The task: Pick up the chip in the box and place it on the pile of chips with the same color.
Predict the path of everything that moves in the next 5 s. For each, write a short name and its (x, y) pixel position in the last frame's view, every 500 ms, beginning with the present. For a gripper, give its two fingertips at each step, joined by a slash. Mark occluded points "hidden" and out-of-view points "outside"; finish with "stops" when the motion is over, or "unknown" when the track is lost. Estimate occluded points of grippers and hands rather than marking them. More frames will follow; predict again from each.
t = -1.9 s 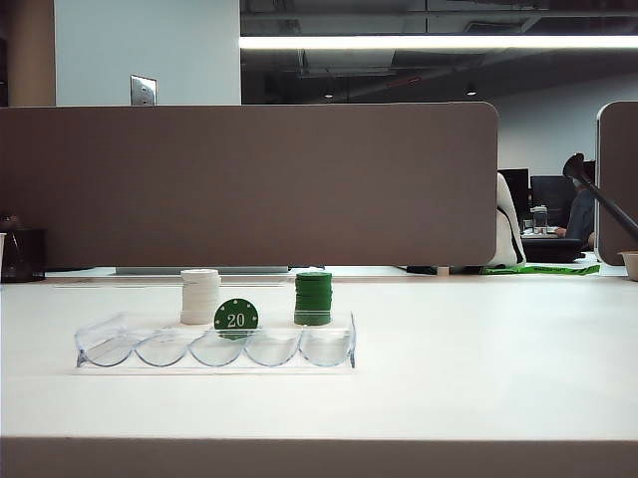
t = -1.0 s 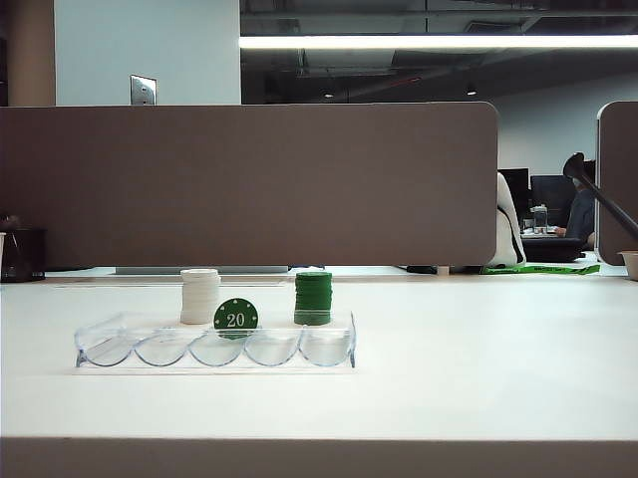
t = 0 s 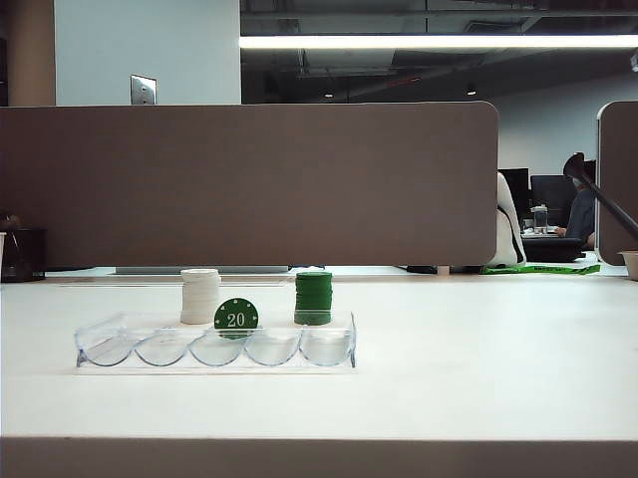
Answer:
robot's left gripper: outside (58, 96)/(58, 96) (68, 98)/(68, 98) (110, 74)/(110, 74) (104, 78)/(104, 78) (103, 82)/(103, 82) (105, 98)/(105, 98) (103, 110)/(103, 110) stops
robot's right gripper: (635, 62)/(636, 62) (490, 103)/(491, 103) (485, 99)/(486, 99) (459, 87)/(460, 87) (435, 136)/(437, 136) (351, 136)/(352, 137) (278, 182)/(279, 183) (264, 221)/(265, 221) (255, 231)/(256, 231) (251, 235)/(259, 237) (251, 239)/(261, 243)

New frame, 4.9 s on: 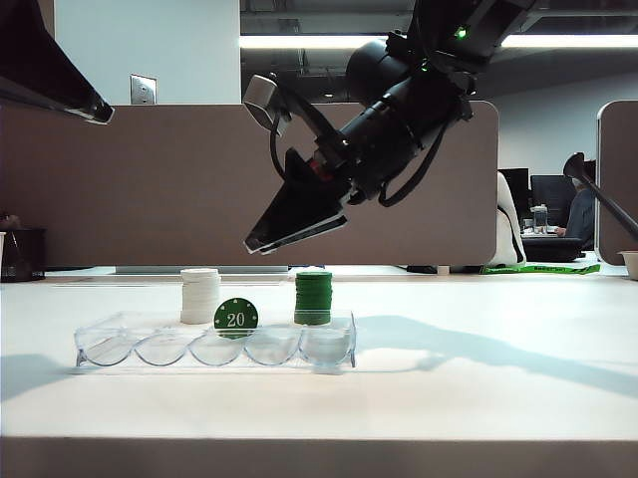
robot's right gripper: (250, 237)/(261, 241) (240, 247)/(249, 248) (238, 273)/(247, 273) (234, 282)/(244, 280) (233, 296)/(244, 293) (235, 304)/(247, 300) (234, 308)/(246, 305) (229, 303)/(238, 301) (226, 298)/(233, 297) (226, 290)/(232, 290) (229, 291)/(230, 291)

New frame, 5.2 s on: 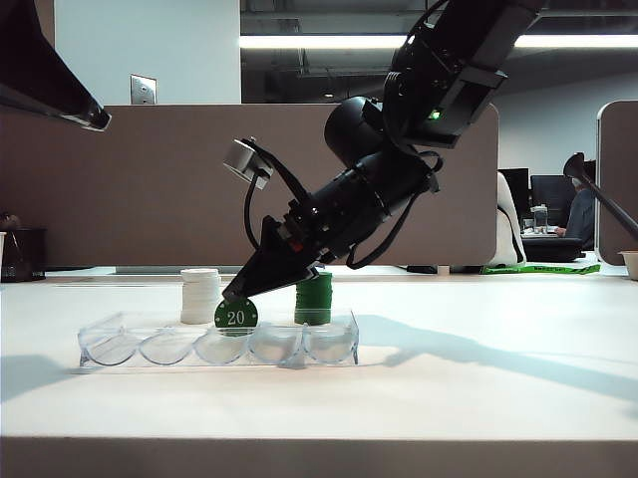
green poker chip: (236, 317) (236, 211) (291, 195) (307, 236) (312, 254) (309, 251) (310, 259) (314, 263) stops
robot's left gripper: (100, 119)/(100, 119) (100, 119)/(100, 119) (104, 101)/(104, 101) (104, 94)/(104, 94) (101, 89)/(101, 89) stops
robot's right gripper: (228, 290)/(229, 290) (229, 184)/(230, 185) (319, 176)/(320, 178) (316, 225)/(317, 227) (321, 241)/(322, 243) (317, 238)/(318, 240) (318, 247)/(320, 249) (322, 250)/(323, 252) (322, 250)/(323, 252) (321, 249)/(323, 253) (320, 248)/(325, 256)

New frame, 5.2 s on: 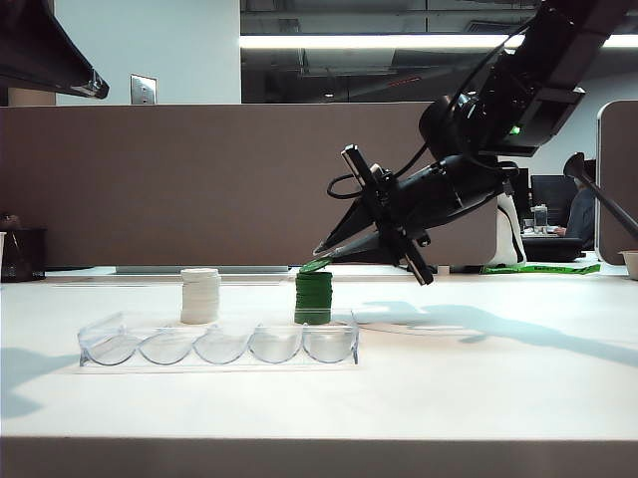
robot's right gripper: (320, 248)/(326, 257) (320, 247)/(329, 261) (320, 247)/(329, 261) (319, 245)/(330, 262) (314, 240)/(333, 269) (309, 242)/(328, 270) (309, 242)/(333, 275) (304, 232)/(327, 267) (301, 219)/(323, 257) (296, 192)/(319, 234) (293, 186)/(314, 230)

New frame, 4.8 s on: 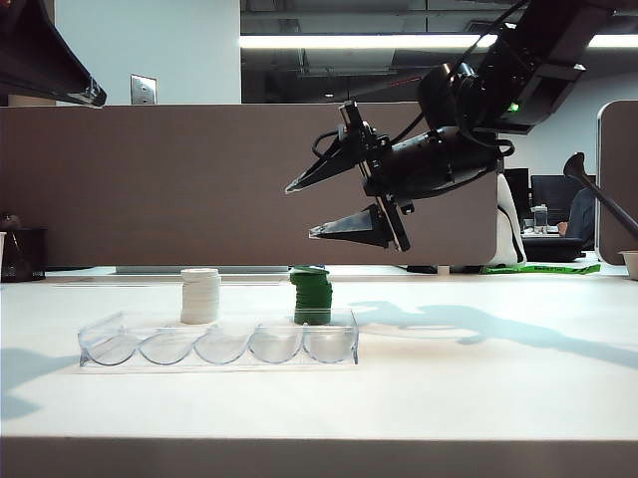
robot's left gripper: (99, 97)/(99, 97) (99, 97)/(99, 97) (88, 83)/(88, 83) (37, 3)/(37, 3) outside outside outside outside outside outside outside
robot's right gripper: (293, 186)/(314, 230) (296, 180)/(315, 219) (385, 167)/(386, 168) (476, 114)/(477, 114) (599, 58)/(600, 58) outside outside outside outside outside outside

